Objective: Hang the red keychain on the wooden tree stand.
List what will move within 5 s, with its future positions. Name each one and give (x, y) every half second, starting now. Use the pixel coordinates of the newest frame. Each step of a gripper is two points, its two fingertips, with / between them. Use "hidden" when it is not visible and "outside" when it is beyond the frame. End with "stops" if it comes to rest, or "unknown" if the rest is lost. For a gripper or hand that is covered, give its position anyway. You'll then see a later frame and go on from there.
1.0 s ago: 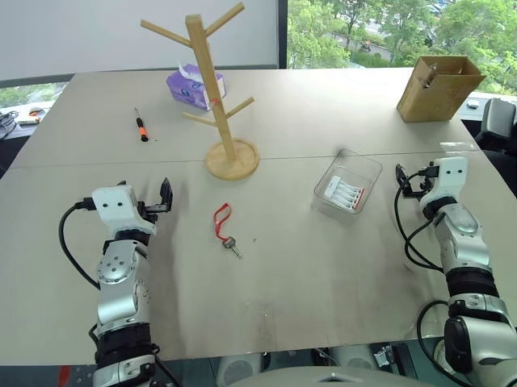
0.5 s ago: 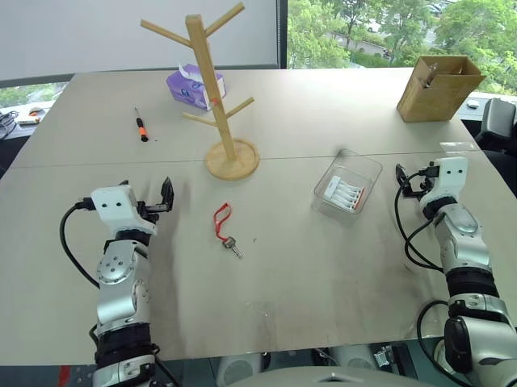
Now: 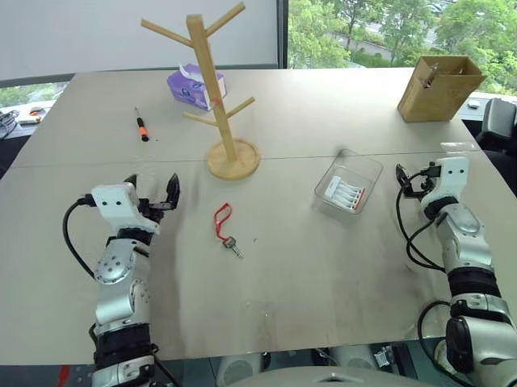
clear plastic container: (347, 184) (347, 184) (347, 184) (350, 179) (363, 155) (415, 142) (449, 145) (451, 152) (463, 157) (457, 156) (458, 156)
white battery charger: (344, 193) (344, 193) (344, 193) (346, 189) (352, 166) (403, 146) (437, 147) (446, 155) (454, 160) (449, 159) (449, 159)
left gripper: (135, 174)/(175, 173) (247, 200)/(272, 234) (270, 217)/(291, 257) (270, 216)/(292, 255) (272, 211)/(294, 250) (275, 211)/(297, 250) (275, 211)/(298, 249) (271, 210)/(295, 245) (206, 193)/(246, 192) (198, 211)/(238, 209) (194, 231)/(234, 229)
right gripper: (398, 164)/(433, 162) (369, 157)/(385, 134) (348, 175)/(358, 153) (355, 166)/(362, 155) (385, 148)/(388, 142) (442, 141)/(445, 137) (471, 143)/(471, 134) (469, 137)/(460, 115) (356, 236)/(359, 202) (351, 254)/(351, 212) (349, 250)/(349, 208)

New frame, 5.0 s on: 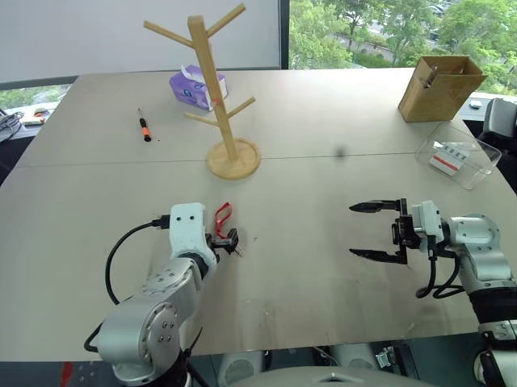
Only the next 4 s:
red keychain with keys: (227, 230) (229, 230) (225, 230) (230, 223) (223, 130) (219, 120) (222, 125) (222, 130) (221, 131)
left gripper: (194, 231)/(234, 229) (195, 226)/(227, 223) (210, 226)/(217, 225) (225, 222)/(230, 221) (214, 130)/(220, 130) (213, 122)/(218, 122) (209, 121)/(226, 120) (187, 138)/(224, 135) (170, 165)/(208, 162)
right gripper: (349, 250)/(349, 208) (348, 246)/(349, 205) (348, 243)/(350, 202) (347, 235)/(349, 194) (347, 170)/(355, 127) (346, 155)/(356, 112) (346, 155)/(356, 113) (350, 154)/(368, 124) (356, 153)/(385, 142)

